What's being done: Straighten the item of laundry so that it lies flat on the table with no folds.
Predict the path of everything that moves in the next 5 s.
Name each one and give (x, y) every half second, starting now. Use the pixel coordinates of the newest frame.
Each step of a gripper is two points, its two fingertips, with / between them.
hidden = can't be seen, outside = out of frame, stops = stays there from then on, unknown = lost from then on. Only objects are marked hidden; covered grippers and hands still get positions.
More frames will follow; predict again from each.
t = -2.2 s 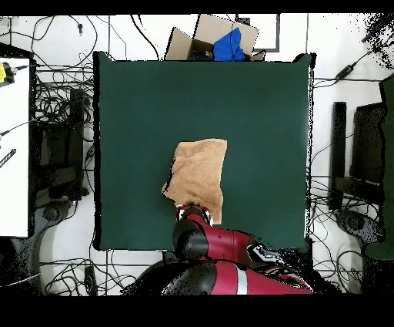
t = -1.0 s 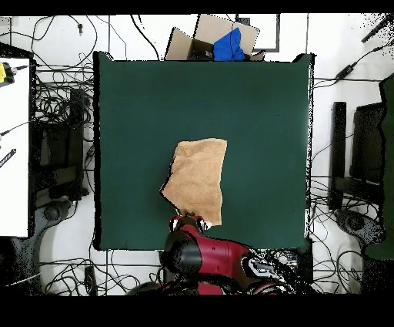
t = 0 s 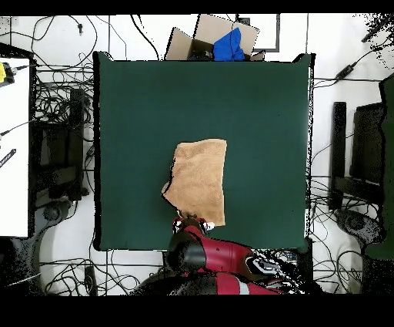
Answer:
gripper: (190, 216)/(190, 216) (190, 215)/(190, 215) (191, 215)/(191, 215) (192, 214)/(192, 214) (193, 214)/(193, 214) (188, 215)/(199, 215) (187, 215)/(198, 215) (189, 210)/(201, 211) (195, 204)/(207, 205) stops

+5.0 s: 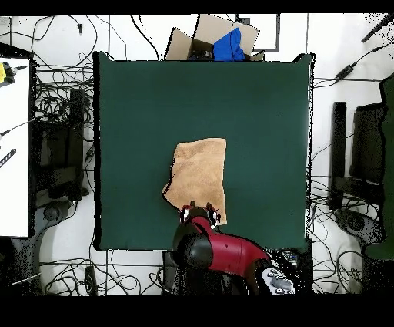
gripper: (194, 202)/(206, 203) (195, 201)/(206, 202) (195, 201)/(206, 201) (193, 200)/(205, 201) (193, 201)/(204, 202) (192, 204)/(203, 204) (192, 204)/(203, 205) (193, 204)/(204, 205) (193, 203)/(204, 204) (197, 199)/(209, 200) (200, 194)/(212, 195)

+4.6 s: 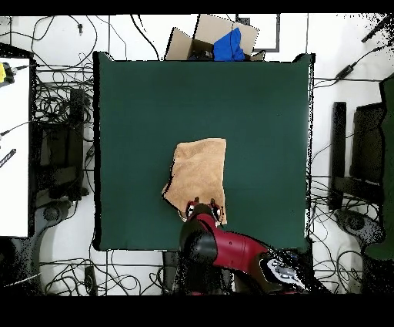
gripper: (198, 198)/(210, 199) (201, 194)/(212, 195) (201, 193)/(213, 195) (197, 195)/(209, 196) (193, 196)/(204, 196) (193, 195)/(205, 196) (191, 195)/(203, 195) (182, 192)/(194, 192) (178, 191)/(190, 191) (177, 191)/(189, 191) (171, 194)/(183, 194)

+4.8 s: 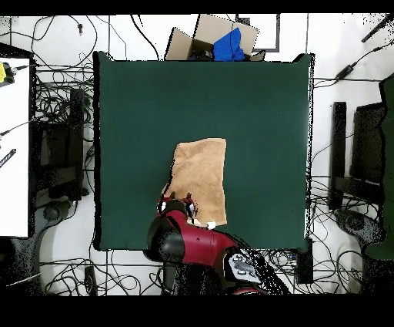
gripper: (174, 193)/(186, 194) (168, 193)/(180, 194) (166, 194)/(178, 194) (163, 195)/(176, 195) (166, 197)/(179, 198) (164, 202)/(177, 202) (158, 207)/(170, 207) (155, 208)/(168, 208) (156, 206)/(168, 206) (157, 198)/(169, 198) (160, 191)/(172, 191)

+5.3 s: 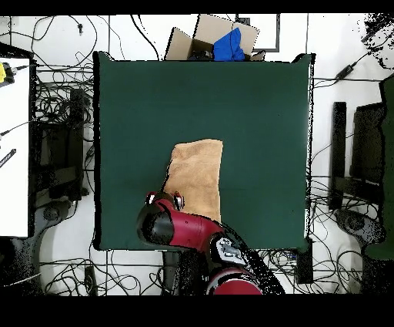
gripper: (162, 191)/(174, 192) (164, 194)/(175, 195) (164, 194)/(175, 194) (164, 194)/(175, 194) (164, 194)/(175, 194) (164, 193)/(175, 194) (165, 193)/(176, 194) (167, 193)/(178, 194) (169, 193)/(180, 194) (171, 193)/(183, 194) (173, 194)/(184, 195)

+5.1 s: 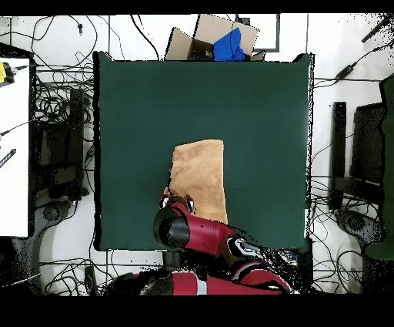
gripper: (173, 194)/(185, 195) (175, 194)/(187, 195) (176, 194)/(187, 195) (177, 191)/(188, 192) (178, 188)/(190, 189) (179, 187)/(191, 187) (169, 194)/(181, 194) (160, 200)/(172, 200) (162, 201)/(173, 201) (166, 202)/(177, 202) (171, 201)/(182, 201)

